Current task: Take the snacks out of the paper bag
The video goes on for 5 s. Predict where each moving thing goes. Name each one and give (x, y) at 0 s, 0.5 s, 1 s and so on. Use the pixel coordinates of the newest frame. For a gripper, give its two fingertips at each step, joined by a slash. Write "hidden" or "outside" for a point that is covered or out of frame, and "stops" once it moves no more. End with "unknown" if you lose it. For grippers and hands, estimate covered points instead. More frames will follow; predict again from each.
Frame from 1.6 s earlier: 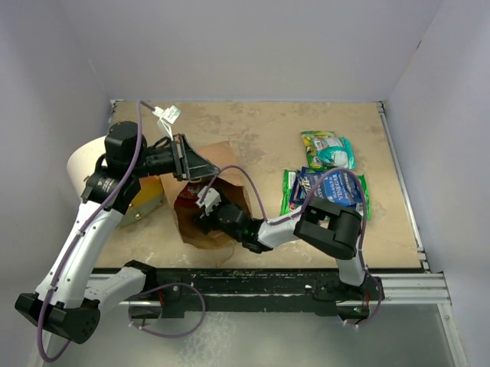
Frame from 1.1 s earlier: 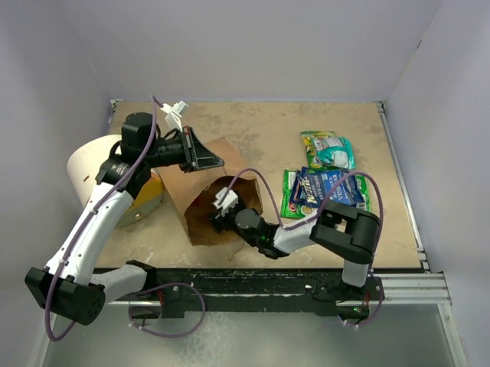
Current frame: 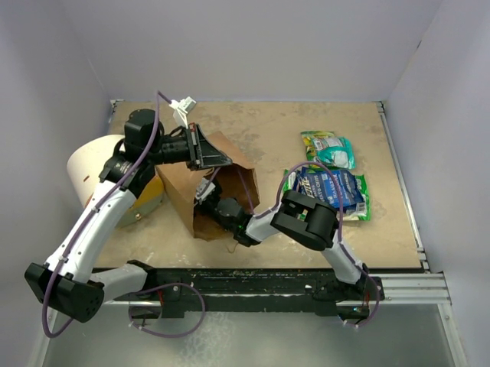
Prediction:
red snack packet: hidden hidden hidden (206, 185) (207, 186) (210, 185) hidden hidden (211, 183) hidden (248, 181)
robot's left gripper: (232, 160)/(232, 160) (234, 166)/(234, 166) (221, 172)/(221, 172) (218, 165)/(218, 165) (219, 162)/(219, 162) (221, 162)/(221, 162) (222, 163)/(222, 163) (222, 163)/(222, 163) (218, 155)/(218, 155) (220, 151)/(220, 151) (218, 149)/(218, 149)
robot's right gripper: (181, 198)/(198, 181) (184, 194)/(197, 183) (200, 187)/(200, 187) (207, 196)/(207, 196) (206, 203)/(206, 200) (204, 199)/(204, 188) (201, 191)/(202, 176) (204, 169)/(204, 169) (211, 191)/(211, 191) (212, 199)/(212, 199) (241, 193)/(241, 193)

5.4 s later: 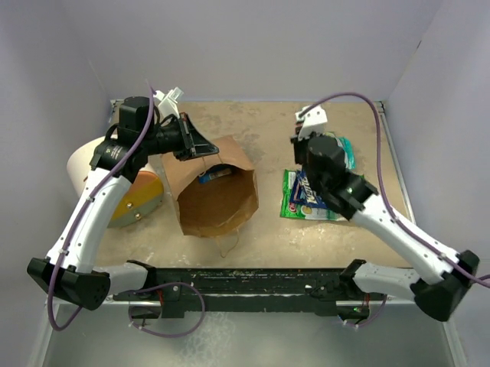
brown paper bag: (211, 187) (211, 187) (211, 187) (211, 187) (211, 188) (211, 189) (211, 190) (211, 191) (213, 190) (217, 192) (218, 193)
small light blue snack packet: (214, 174) (214, 174) (214, 174) (214, 174) (215, 174) (215, 174) (216, 174) hidden hidden hidden (240, 187)
robot's left gripper: (218, 149)/(218, 149) (218, 151)/(218, 151) (219, 152)/(219, 152) (219, 152)/(219, 152) (221, 156)/(221, 156) (222, 157)/(222, 157) (224, 159)/(224, 159) (227, 163)/(227, 163) (228, 162)/(228, 162) (226, 161)/(226, 161) (224, 156)/(224, 156)
robot's right gripper: (300, 135)/(300, 135) (326, 172)/(329, 171) (306, 167)/(330, 162) (237, 200)/(249, 169) (212, 222)/(212, 208) (209, 202)/(209, 198) (207, 186)/(210, 176) (195, 190)/(203, 169) (198, 185)/(204, 170) (212, 182)/(212, 182) (215, 193)/(215, 193)

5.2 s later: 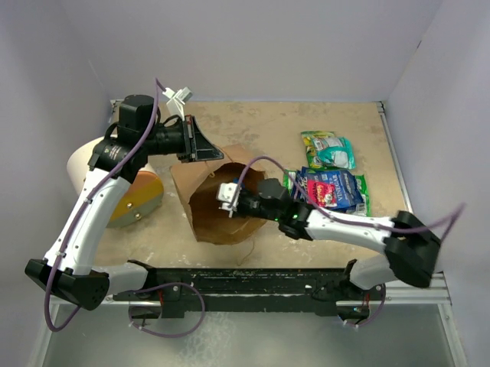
brown paper bag: (219, 194) (220, 193) (237, 182) (237, 175) (227, 174) (225, 174) (191, 175) (194, 188) (184, 196) (178, 194) (191, 187)
small light blue snack packet: (240, 187) (266, 164) hidden hidden hidden (323, 176) (326, 180) stops
robot's left gripper: (223, 154)/(223, 154) (226, 145)/(226, 145) (236, 120)/(236, 120) (218, 121)/(218, 121) (204, 144)/(206, 142) (191, 153)/(206, 141) (157, 141)/(182, 134) (167, 147)/(186, 139) (168, 166)/(188, 153) (155, 161)/(180, 151) (130, 153)/(161, 145)
robot's right gripper: (216, 199)/(216, 199) (244, 176)/(244, 176) (325, 113)/(325, 113) (327, 146)/(327, 146) (317, 152)/(317, 152) (320, 159)/(320, 159) (306, 162)/(333, 155) (302, 149)/(329, 146) (240, 182)/(258, 183) (218, 166)/(239, 169) (217, 171)/(221, 170)

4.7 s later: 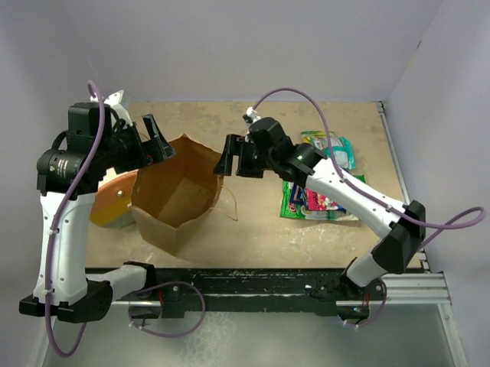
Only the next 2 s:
brown paper bag: (178, 194) (202, 180) (223, 167) (227, 165) (226, 165)
robot's left gripper: (145, 159)/(174, 151) (117, 145)/(150, 136) (131, 132)/(161, 128) (131, 126)/(162, 129) (119, 144)/(151, 151)
robot's right gripper: (214, 172)/(235, 173) (231, 158)/(231, 158) (254, 141)/(264, 139) (270, 129)/(303, 122) (370, 146)/(396, 145)

